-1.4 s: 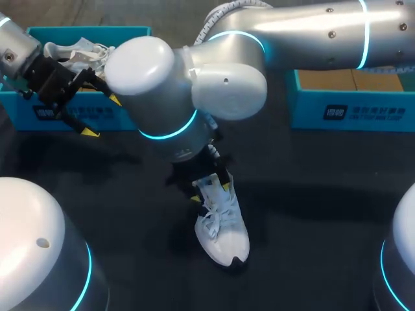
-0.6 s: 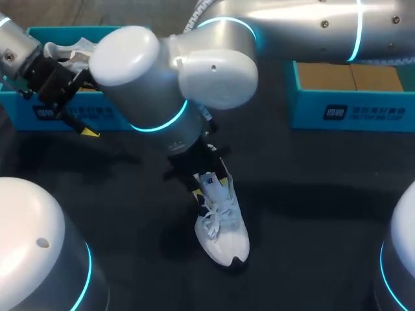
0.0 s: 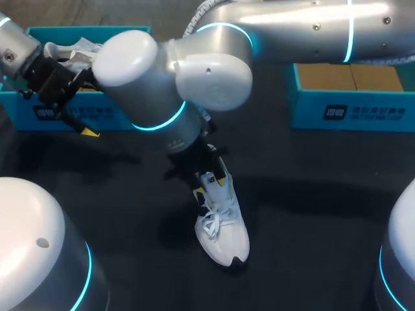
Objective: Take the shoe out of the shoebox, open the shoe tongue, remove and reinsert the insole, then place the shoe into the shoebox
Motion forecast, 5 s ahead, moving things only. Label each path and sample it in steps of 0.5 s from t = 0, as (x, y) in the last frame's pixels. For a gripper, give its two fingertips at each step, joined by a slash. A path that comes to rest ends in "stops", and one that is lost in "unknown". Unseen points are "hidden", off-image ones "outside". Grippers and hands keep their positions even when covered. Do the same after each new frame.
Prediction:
robot's right gripper: (206, 190)/(219, 184) (211, 184)/(220, 181) (211, 183)/(220, 179) (215, 181)/(223, 177) (214, 180)/(222, 176) (199, 168)/(212, 156) (195, 171)/(209, 138) (207, 168)/(207, 135) (209, 162)/(197, 132) (212, 158)/(201, 131) (212, 162)/(202, 137)

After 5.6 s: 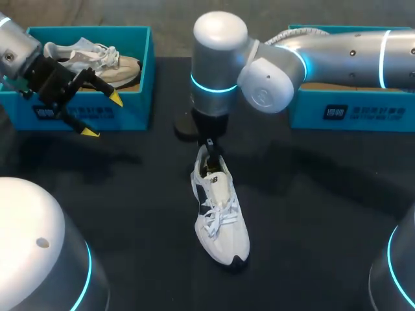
white sneaker: (220, 208) (222, 205) (239, 177) (256, 150) (275, 119) (285, 101) (303, 83) (326, 65) (342, 56) (359, 46) (364, 39)
robot's right gripper: (211, 167)/(203, 146) (206, 163)/(203, 157) (208, 159)/(207, 154) (224, 122)/(223, 117) (253, 70)/(252, 64) (262, 48)/(260, 42) (275, 34)/(274, 28) (311, 15)/(309, 9) (336, 8)/(335, 3) (371, 5)/(371, 1) (394, 10)/(397, 6)

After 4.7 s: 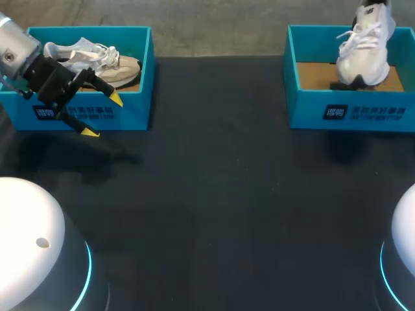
white sneaker: (366, 43) (362, 37) (359, 32) (360, 32) (361, 35) (362, 39) (361, 49) (361, 58) (361, 68) (361, 78) (361, 87)
robot's right gripper: (377, 8)/(378, 4) (405, 13)/(410, 9) (414, 18)/outside outside outside (414, 34)/outside (414, 48)/outside (410, 57)/outside (410, 65)/outside (410, 77)/outside (406, 89)/(412, 88)

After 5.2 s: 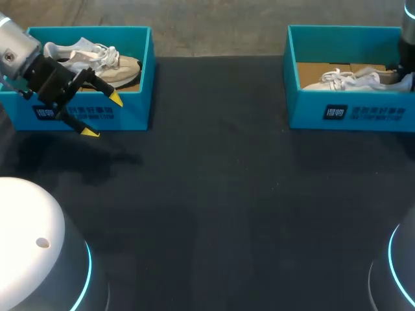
robot's left gripper: (121, 106)/(100, 133) (121, 106)/(100, 133) (121, 106)/(100, 133) (121, 106)/(100, 133) (121, 106)/(100, 133) (121, 106)/(100, 133) (121, 106)/(100, 133) (121, 106)/(100, 133) (121, 106)/(100, 133) (121, 106)/(100, 133) (113, 87)/(88, 110)
robot's right gripper: (405, 91)/(411, 90) (403, 96)/(409, 96) (402, 100)/(408, 99) (399, 99)/(410, 98) (390, 95)/outside (396, 88)/(411, 85) (395, 64)/outside (375, 64)/(410, 60) (361, 68)/(398, 66) (358, 72)/(395, 71) (358, 72)/(395, 71)

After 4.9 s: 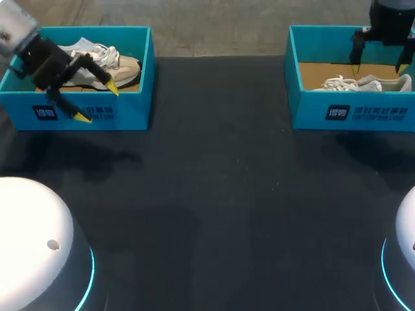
robot's left gripper: (116, 94)/(92, 118) (98, 66)/(69, 83) (64, 46)/(30, 55) (65, 42)/(30, 49) (42, 29)/(7, 34) (32, 27)/outside (33, 21)/(1, 18) (35, 26)/(4, 20) (45, 38)/(20, 33) (54, 46)/(30, 41) (58, 53)/(37, 48)

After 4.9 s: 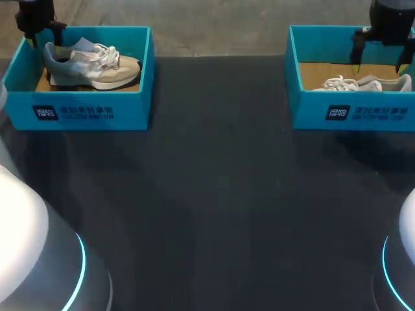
white and beige sneaker: (91, 66) (91, 66) (91, 66) (91, 66) (90, 66) (91, 67) (92, 65) (95, 63) (86, 50) (78, 33) (79, 20)
robot's left gripper: (57, 51)/(36, 46) (57, 57)/(38, 53) (58, 61)/(41, 58) (60, 64)/(43, 62) (61, 67)/(45, 66) (62, 64)/(42, 63) (62, 66)/(48, 64) (58, 63)/(52, 63) (49, 49)/(44, 48) (33, 34)/(27, 33) (28, 14)/(22, 12)

